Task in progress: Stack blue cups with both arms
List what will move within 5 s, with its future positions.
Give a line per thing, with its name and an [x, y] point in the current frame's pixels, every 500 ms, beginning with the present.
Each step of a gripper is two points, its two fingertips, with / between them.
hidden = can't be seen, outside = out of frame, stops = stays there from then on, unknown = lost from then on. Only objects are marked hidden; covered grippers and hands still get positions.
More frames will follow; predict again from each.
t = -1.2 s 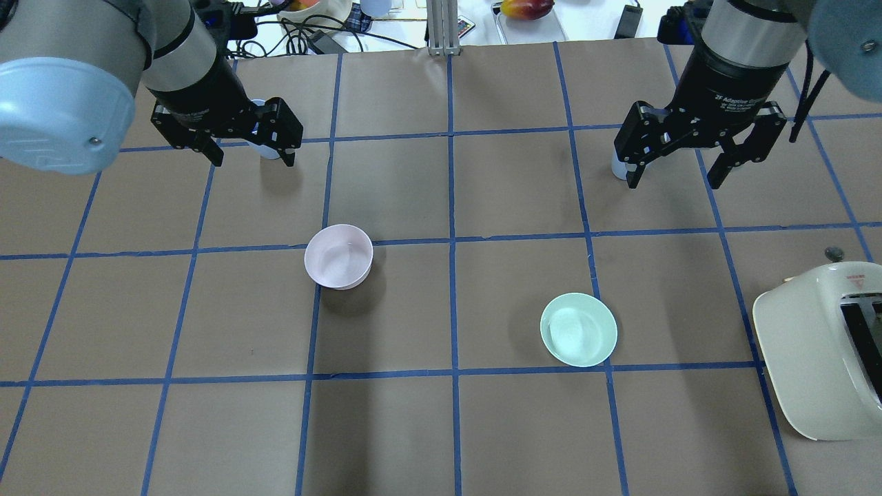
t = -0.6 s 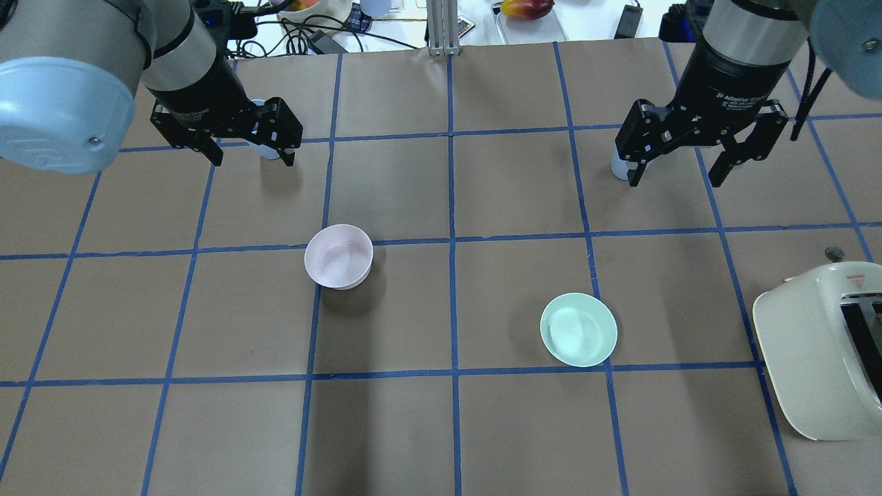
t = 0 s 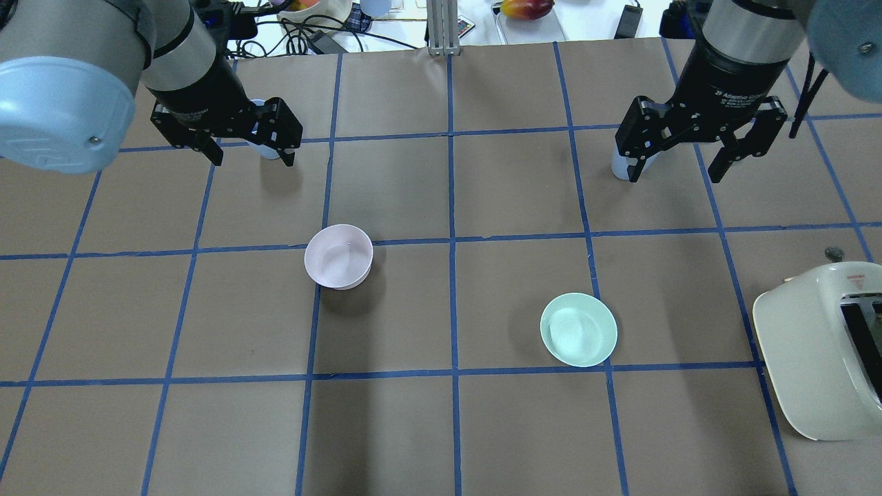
blue cup: [262, 130] [262, 130] [262, 130] [262, 130] [263, 131] [267, 133] [341, 151] [408, 169] [427, 191] [446, 213] [448, 215]
blue cup: [637, 147] [637, 147] [637, 147] [637, 147] [637, 147] [637, 147] [637, 147] [638, 146] [644, 134] [650, 122] [613, 107]
robot's left gripper: [224, 160]/[289, 160] [226, 149]/[290, 149] [246, 100]/[301, 103] [240, 114]/[286, 117] [253, 127]/[292, 129] [276, 126]/[282, 126] [337, 110]/[339, 110] [432, 169]/[434, 169] [464, 209]/[466, 209] [451, 202]/[479, 207] [376, 159]/[433, 161]
robot's right gripper: [633, 177]/[708, 178] [634, 176]/[708, 177] [640, 166]/[714, 168] [674, 124]/[743, 130] [668, 107]/[728, 113] [663, 122]/[716, 127] [654, 145]/[704, 150] [645, 158]/[688, 163] [655, 158]/[665, 159] [670, 126]/[672, 126] [636, 109]/[639, 109]

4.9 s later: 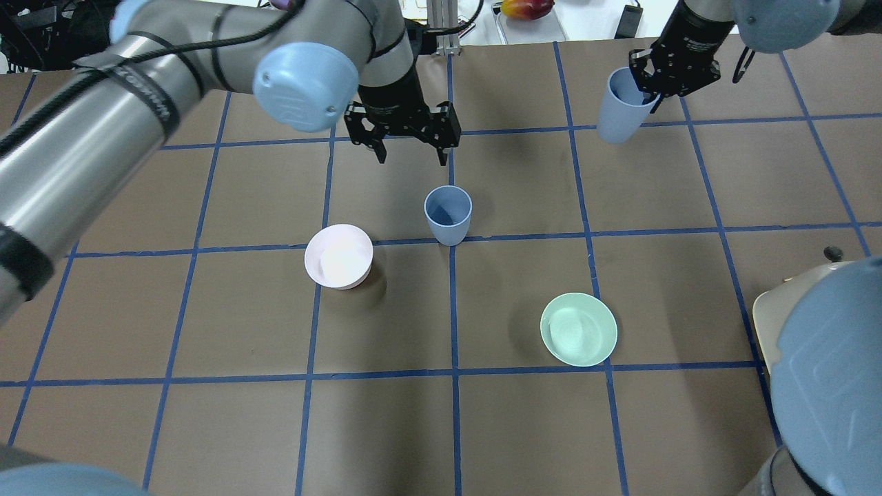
blue cup: [626, 105] [506, 130] [428, 172] [431, 177] [438, 186] [444, 195] [448, 201] stops
robot's left gripper: [387, 160]/[442, 161] [281, 165]/[344, 167] [223, 146]/[289, 145] [205, 160]/[273, 157] stops
robot's right gripper: [646, 108]/[649, 109] [520, 137]/[523, 137] [454, 175]/[457, 176] [456, 178]/[459, 179] [463, 192]/[466, 192] [464, 194]/[467, 195] [448, 184]/[485, 191] [495, 136]/[552, 146] [571, 113]/[637, 127] [604, 120]/[674, 126] [623, 131]/[698, 136]

